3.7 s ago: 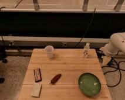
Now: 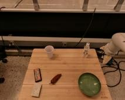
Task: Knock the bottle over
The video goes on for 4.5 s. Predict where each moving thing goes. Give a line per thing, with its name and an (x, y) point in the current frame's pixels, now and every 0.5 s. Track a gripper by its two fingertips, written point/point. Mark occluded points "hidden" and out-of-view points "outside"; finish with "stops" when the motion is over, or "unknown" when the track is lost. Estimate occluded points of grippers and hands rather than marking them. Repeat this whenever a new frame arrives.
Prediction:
small clear plastic bottle: (87, 50) (87, 50) (87, 50) (87, 50) (86, 50) (86, 50) (86, 50) (84, 48) (84, 45) (85, 43)
robot's right gripper: (103, 63)/(101, 50) (103, 63)/(101, 50) (101, 61)/(100, 53) (97, 58)/(97, 55) (94, 56)/(93, 54) (89, 53)/(89, 51) (86, 50)/(85, 48) (84, 47)/(83, 45) (83, 43)/(82, 41) (83, 41)/(82, 39)

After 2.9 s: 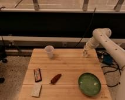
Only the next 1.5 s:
small clear plastic bottle: (86, 50) (84, 48) (84, 46) (85, 43)
robot's right gripper: (86, 51)/(85, 49) (84, 48)/(83, 46) (83, 44)/(82, 42) (83, 41)/(83, 39)

